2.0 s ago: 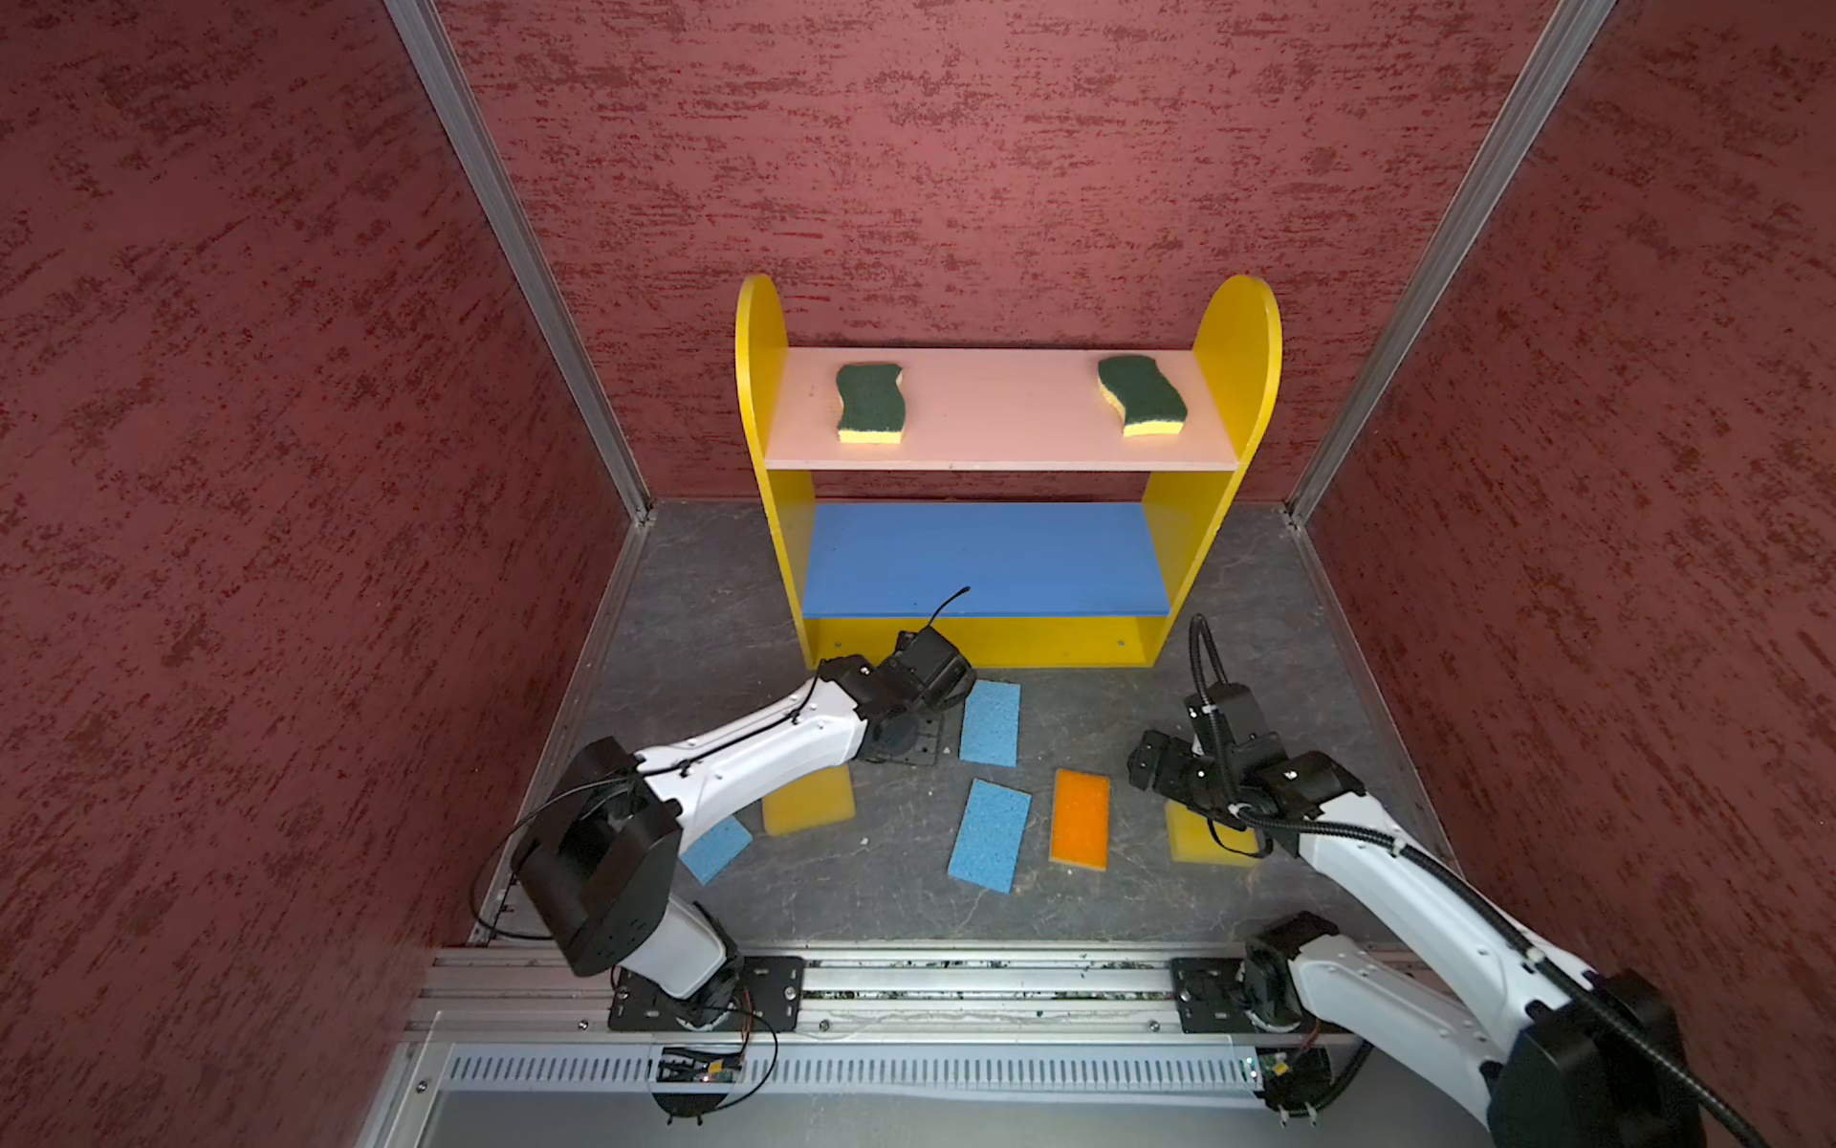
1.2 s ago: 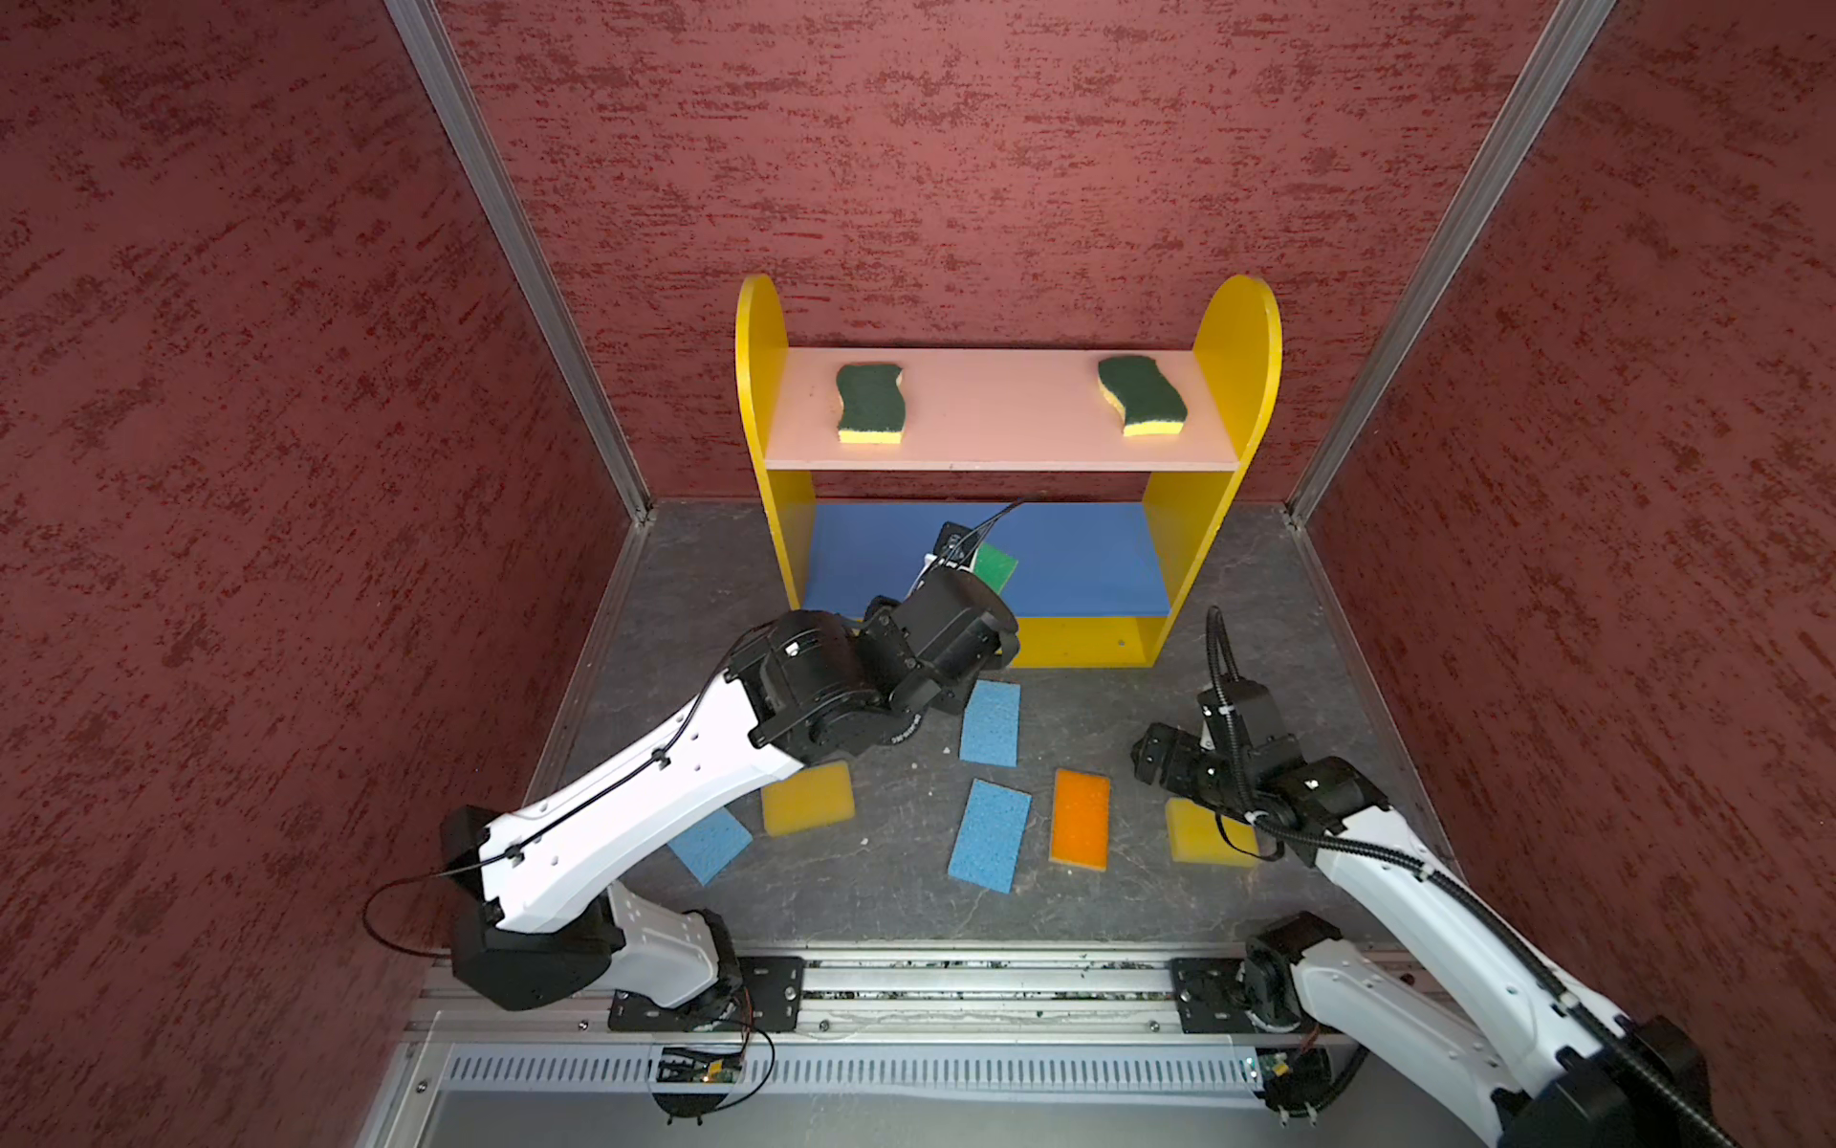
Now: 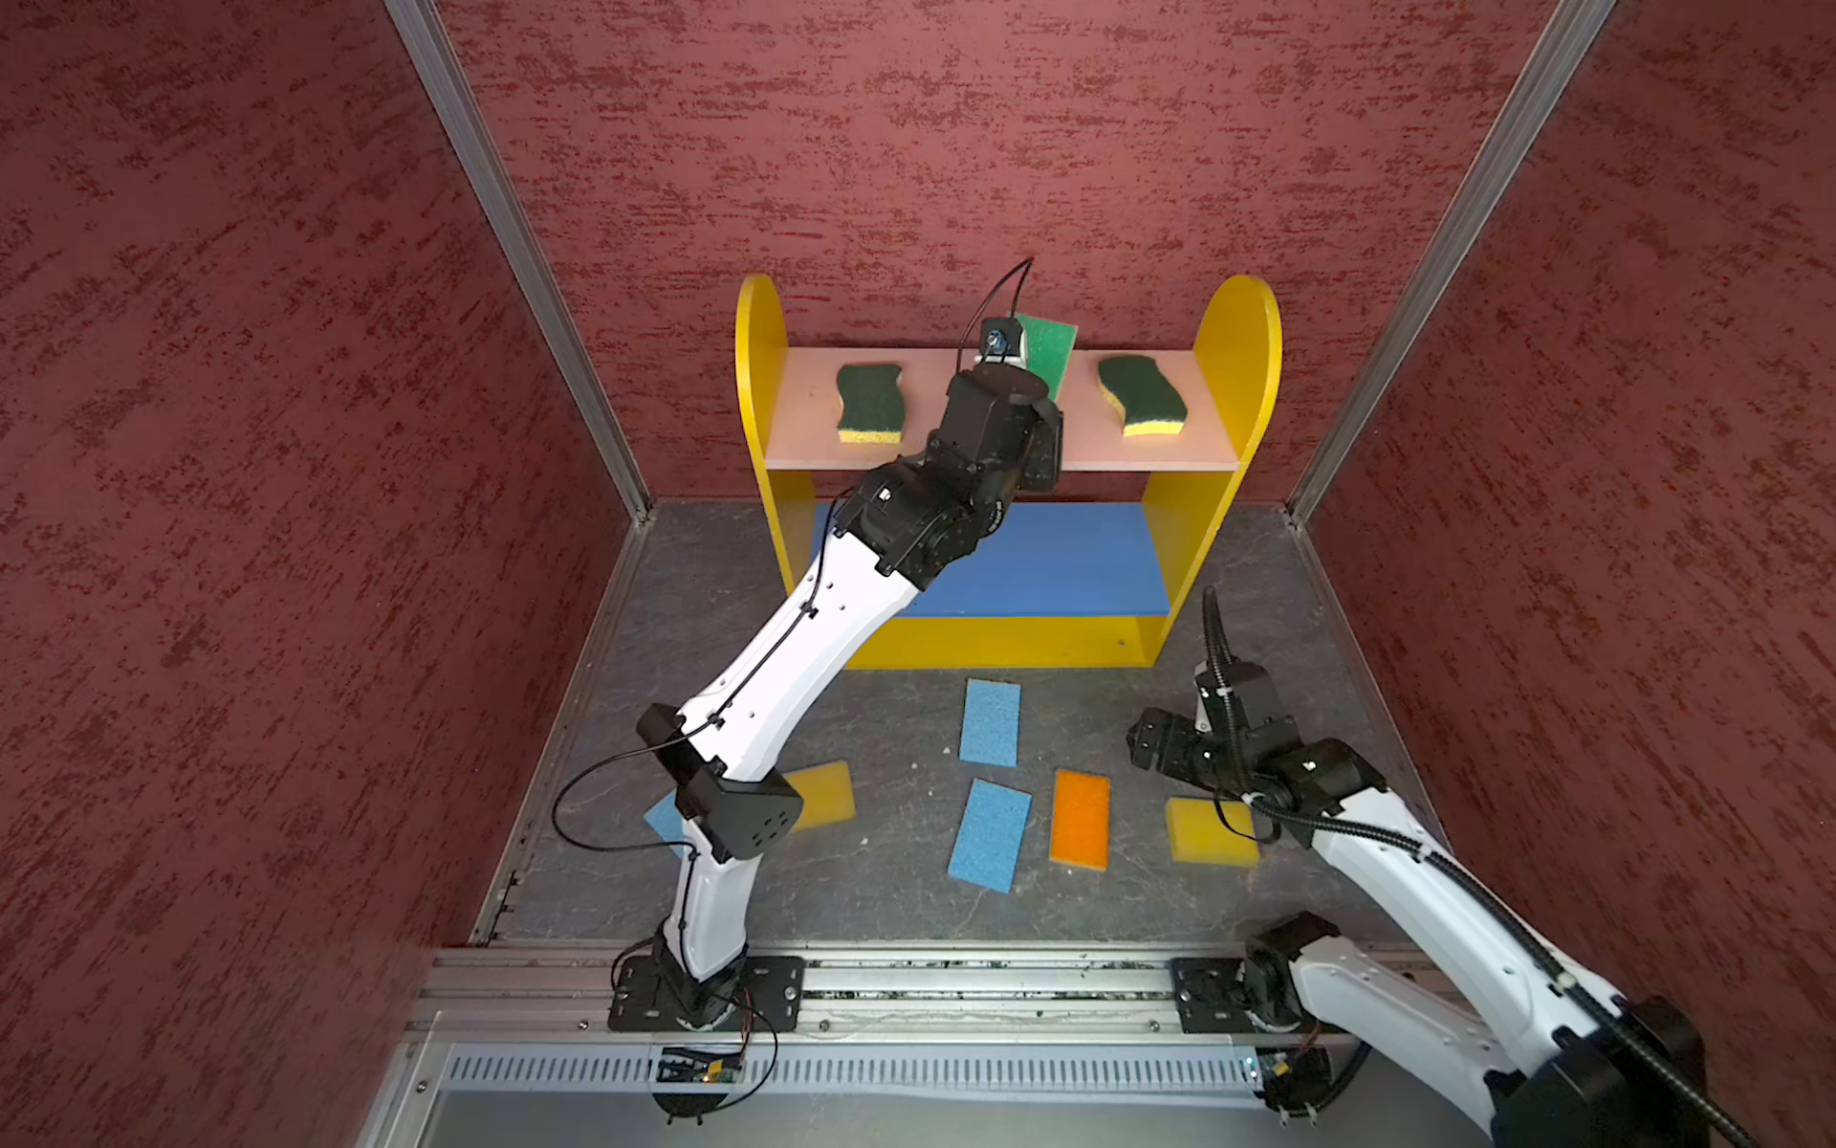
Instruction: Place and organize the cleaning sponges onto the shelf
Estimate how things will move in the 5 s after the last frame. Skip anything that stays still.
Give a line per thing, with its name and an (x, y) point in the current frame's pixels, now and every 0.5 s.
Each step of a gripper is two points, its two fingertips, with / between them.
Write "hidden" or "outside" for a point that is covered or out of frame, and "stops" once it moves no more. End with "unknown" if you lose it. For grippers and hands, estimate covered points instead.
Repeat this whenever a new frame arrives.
bright green rectangular sponge: (1038, 359) (1031, 357) (1027, 362) (1027, 383) (1027, 402) stops
robot's left gripper: (991, 412)/(1048, 416) (987, 409)/(1045, 405) (981, 423)/(1038, 418) (978, 426)/(1042, 420) (976, 422)/(1043, 414) (980, 422)/(1048, 414) (986, 434)/(1052, 429) (959, 440)/(1023, 438) (964, 423)/(1023, 422) (984, 422)/(1041, 421) (997, 423)/(1054, 422)
robot's right gripper: (1130, 735)/(1197, 757) (1128, 736)/(1194, 756) (1126, 733)/(1192, 753) (1125, 735)/(1192, 754) (1125, 736)/(1191, 755) (1125, 736)/(1191, 756) (1127, 727)/(1192, 747) (1136, 679)/(1195, 695) (1149, 609)/(1205, 621) stops

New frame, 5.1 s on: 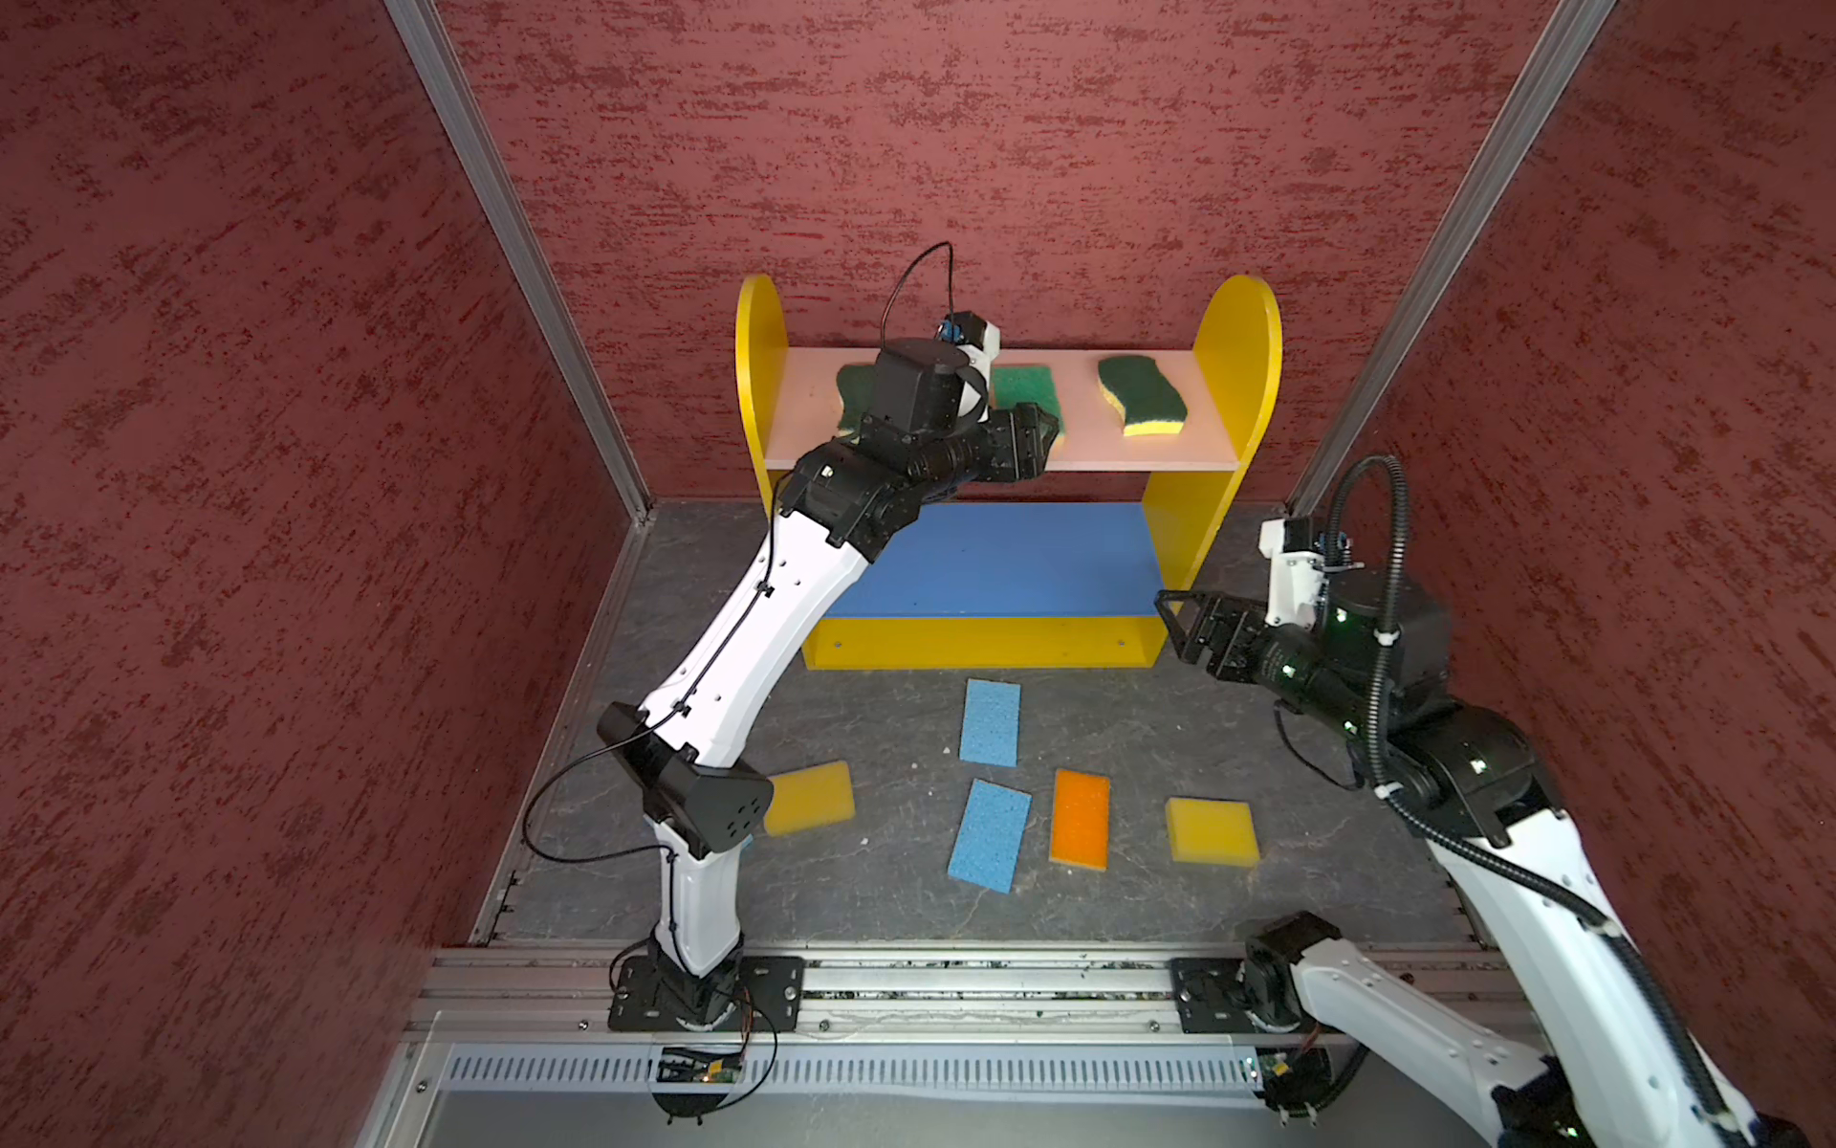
robot's left gripper: (999, 424)/(1056, 423) (971, 435)/(1029, 436) (924, 470)/(983, 474) (860, 494)/(916, 489) (849, 499)/(900, 492) (841, 500)/(893, 494) (819, 502)/(871, 495) (801, 503)/(853, 494) (786, 508)/(838, 498) (783, 518)/(834, 505) (778, 525)/(828, 512)
robot's right gripper: (1158, 598)/(1214, 607) (1148, 526)/(1198, 531) (1116, 453)/(1155, 460) (1068, 403)/(1104, 413) (1052, 401)/(1090, 414) (1041, 397)/(1077, 409) (1040, 396)/(1070, 406) (1041, 405)/(1063, 411) stops

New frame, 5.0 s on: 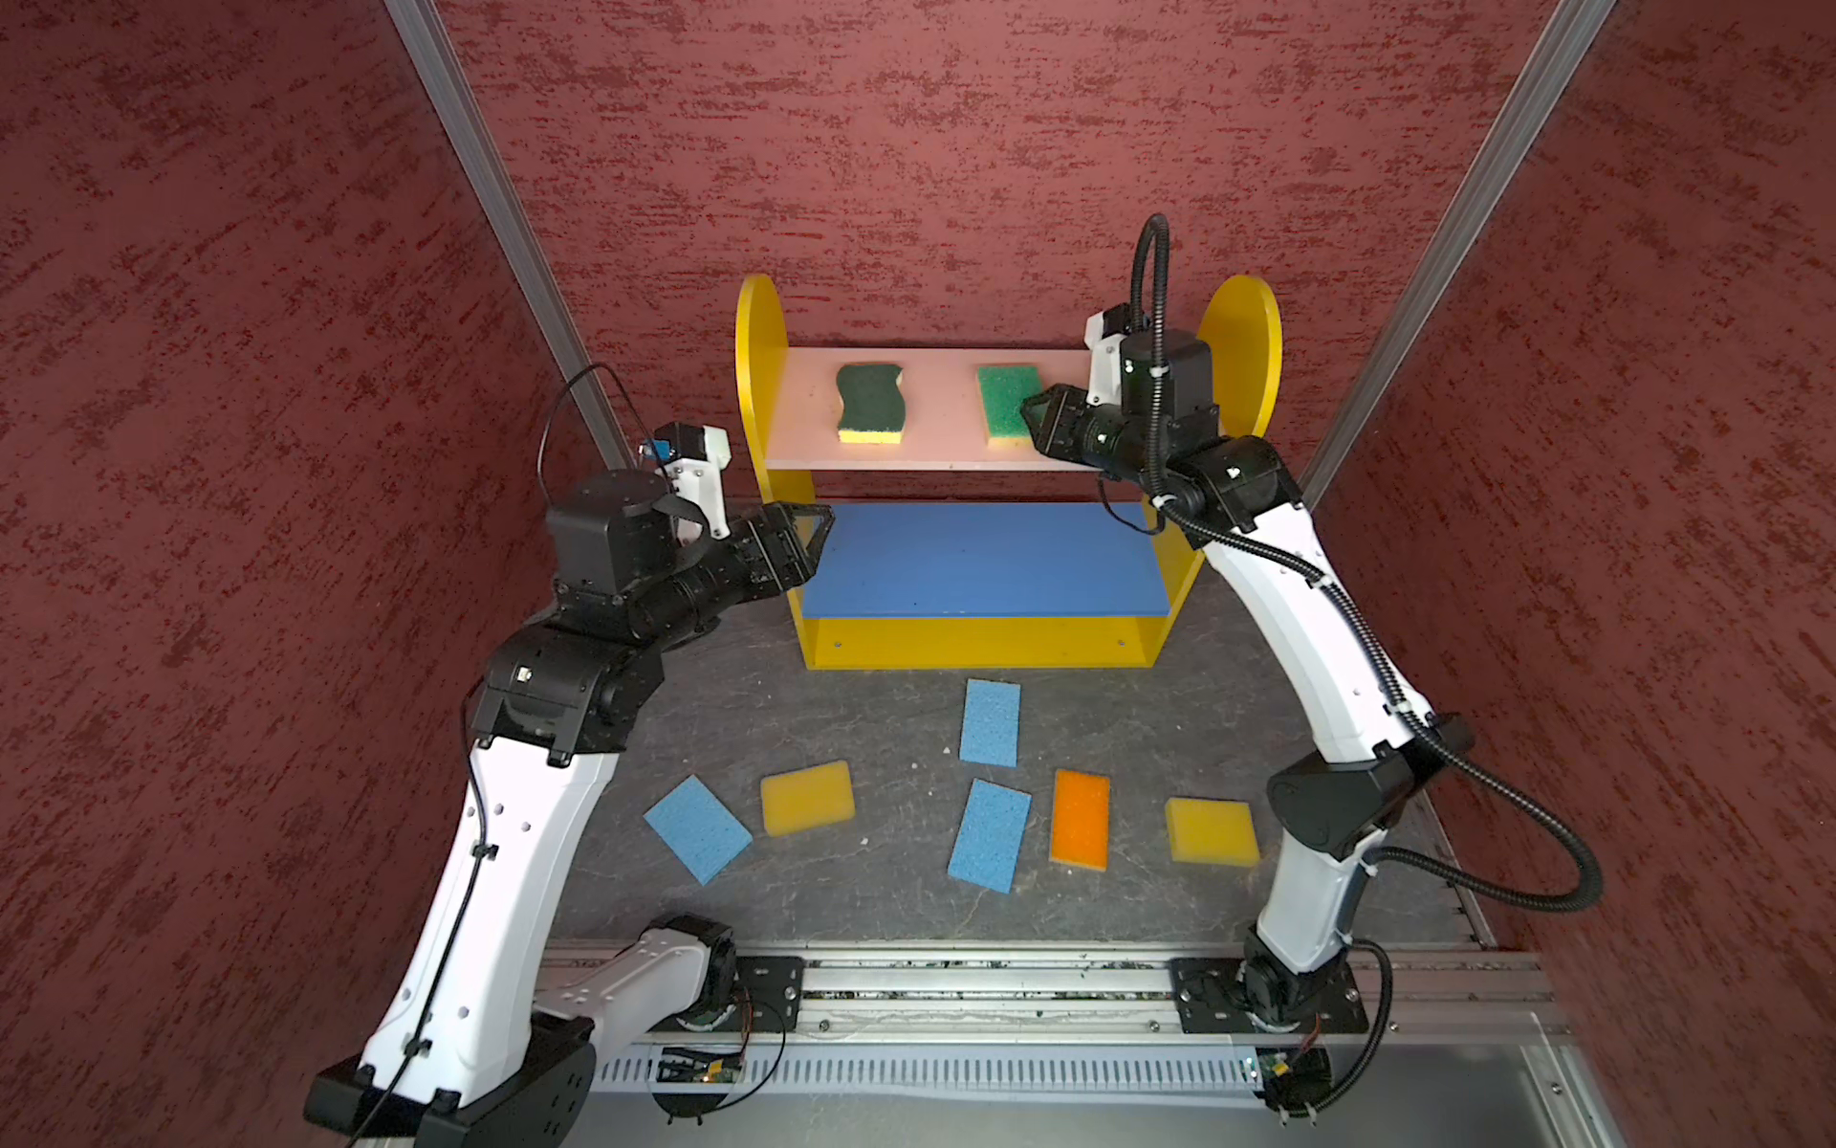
robot's left gripper: (778, 525)/(828, 512) (780, 530)/(830, 516) (780, 531)/(829, 517) (780, 534)/(829, 520) (782, 537)/(830, 522) (782, 538)/(830, 522) (773, 560)/(825, 541) (803, 630)/(857, 615) (810, 707)/(863, 690) (818, 749)/(872, 732) (827, 750)/(882, 734)
robot's right gripper: (1031, 404)/(1054, 410) (1033, 401)/(1057, 407) (1035, 399)/(1058, 406) (1032, 394)/(1055, 402) (1024, 393)/(1053, 402) (1030, 400)/(1070, 413) (1051, 416)/(1099, 428) (1057, 532)/(1104, 539) (1051, 639)/(1104, 651) (1097, 675)/(1157, 698) (1151, 725)/(1209, 776)

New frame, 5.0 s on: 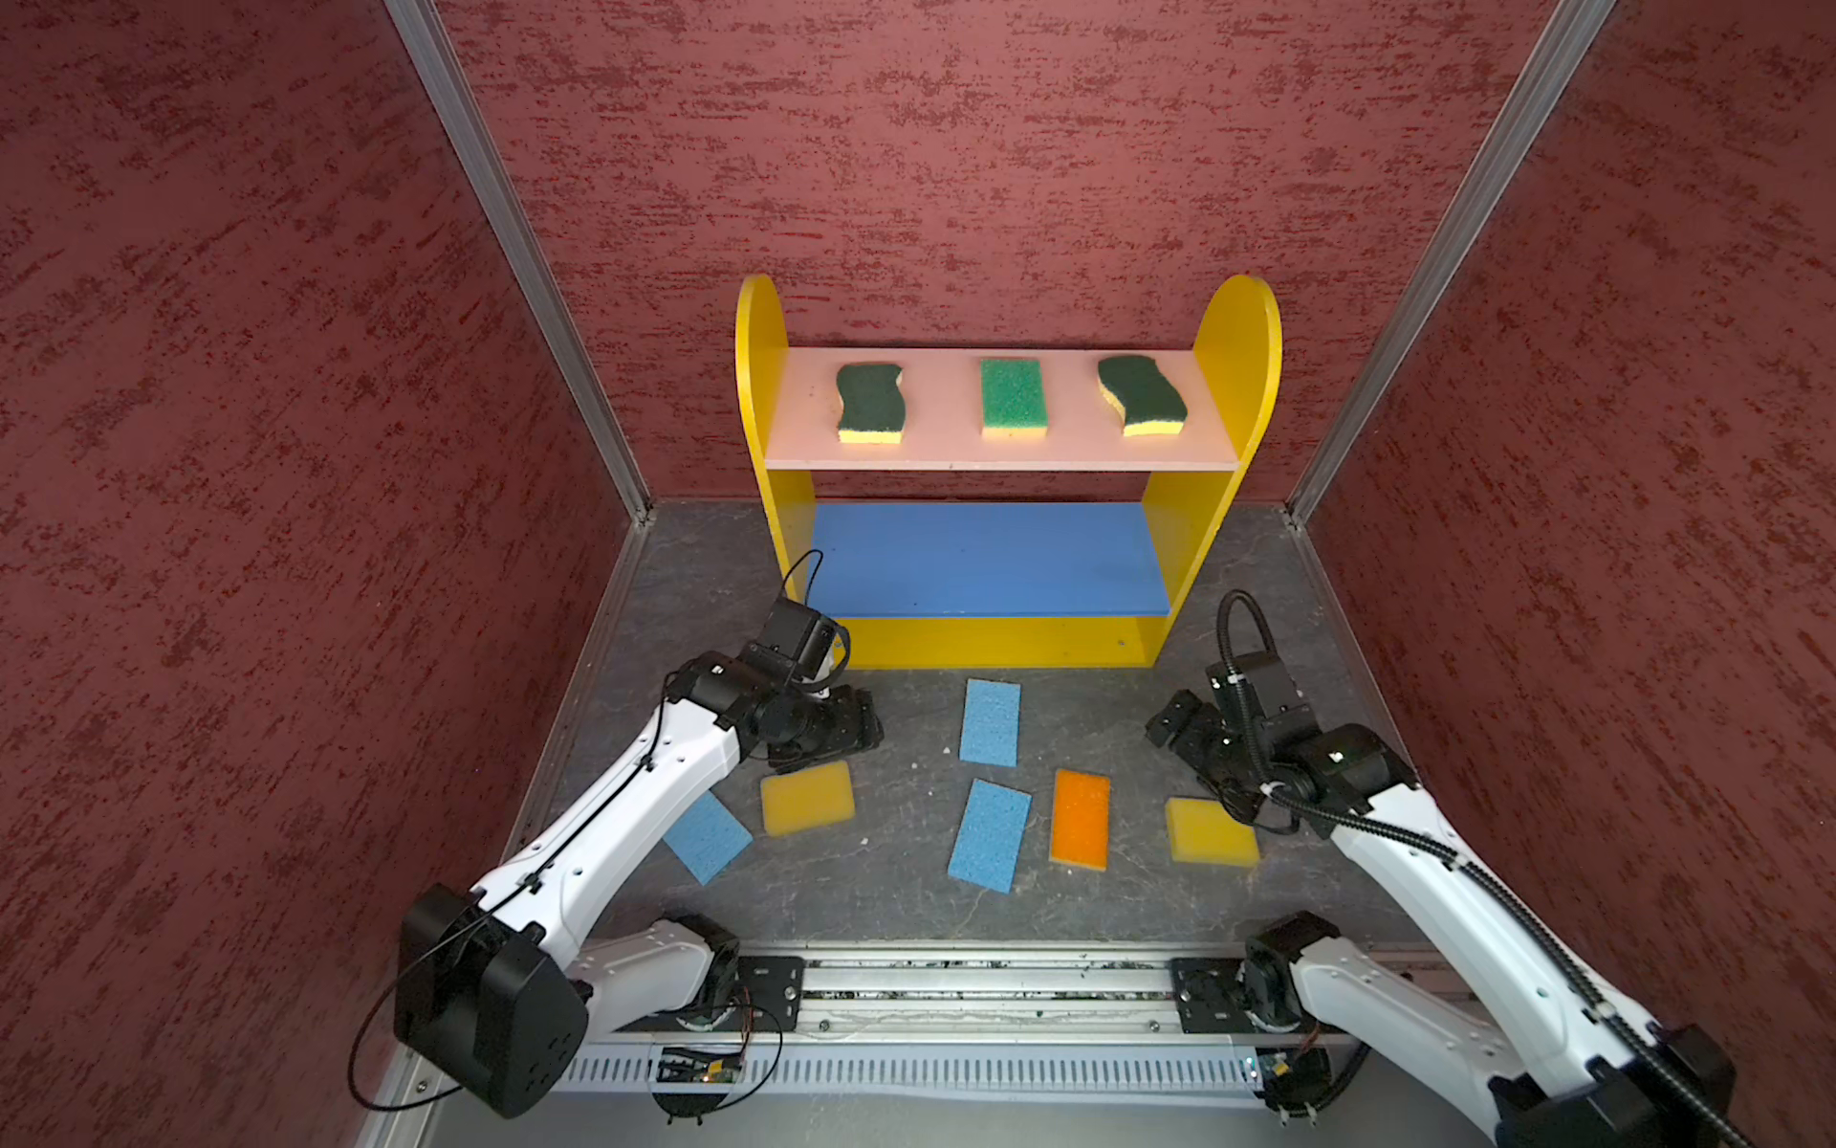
yellow sponge: (1211, 832) (1211, 832) (1211, 832) (1211, 832) (1211, 832) (1211, 832) (1211, 832) (1211, 835) (1208, 829) (1189, 805) (1165, 761)
robot's left gripper: (827, 750)/(882, 734) (839, 741)/(892, 727) (854, 735)/(906, 721) (853, 733)/(905, 719) (852, 725)/(904, 711) (850, 724)/(901, 709) (853, 725)/(904, 710) (856, 722)/(907, 707) stops
robot's right gripper: (1151, 725)/(1209, 776) (1175, 784)/(1226, 850) (1171, 810)/(1205, 880) (1171, 801)/(1200, 871) (1172, 792)/(1194, 862) (1176, 794)/(1198, 866) (1177, 796)/(1197, 865) (1175, 812)/(1197, 866) (1180, 817)/(1202, 851) (1165, 797)/(1192, 820) (1128, 767)/(1158, 783)

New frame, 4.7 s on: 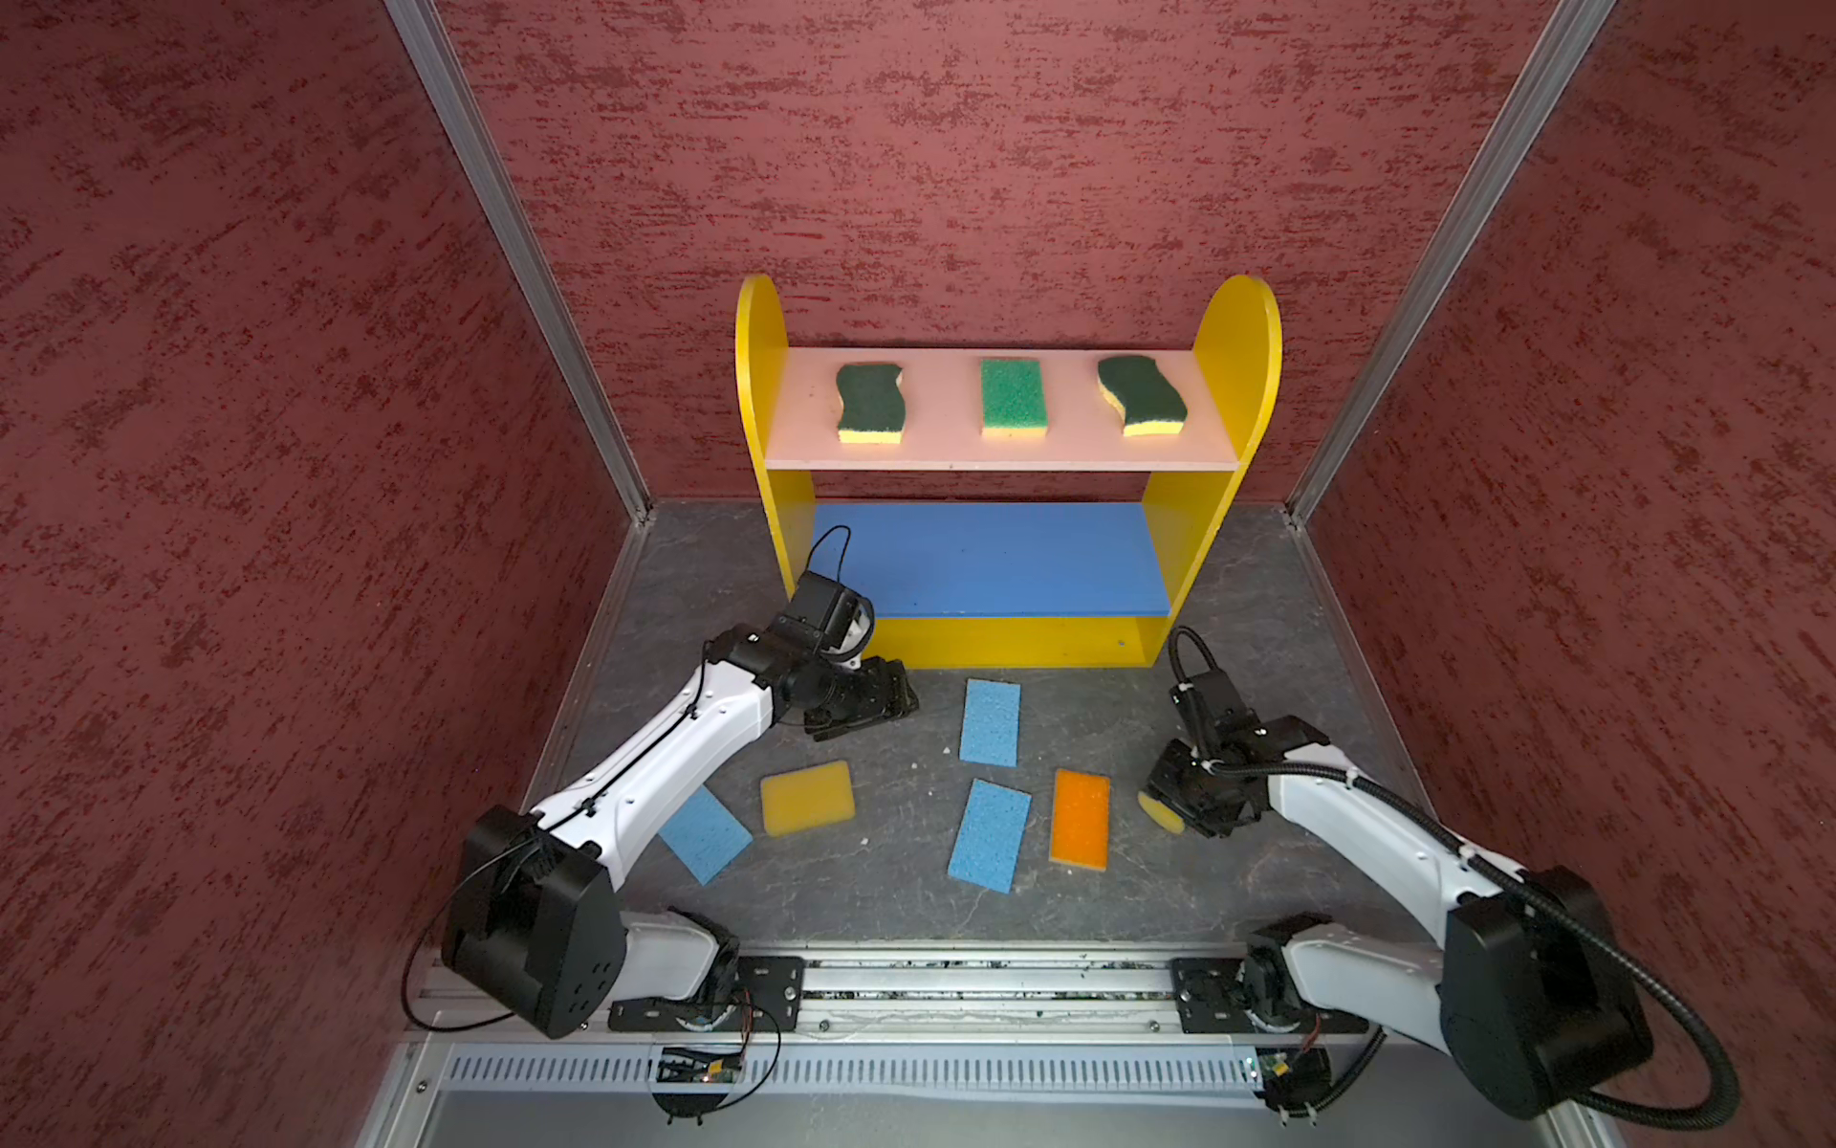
yellow sponge: (1182, 795) (1153, 738) (1122, 706) (1101, 672) (1098, 655) (1093, 629) (1107, 603) (1119, 577) (1120, 567) stops
robot's left gripper: (865, 719)/(917, 705) (862, 711)/(914, 697) (861, 704)/(913, 690) (854, 698)/(907, 684) (856, 689)/(908, 675) (859, 686)/(910, 671) (864, 677)/(914, 663) (878, 679)/(928, 665) (884, 683)/(934, 670) stops
robot's right gripper: (1148, 791)/(1176, 811) (1122, 745)/(1154, 759) (1098, 727)/(1132, 732) (1080, 695)/(1115, 691) (1081, 681)/(1116, 673) (1078, 651)/(1112, 641) (1094, 626)/(1129, 618) (1103, 600)/(1139, 593) (1102, 587)/(1137, 582) stops

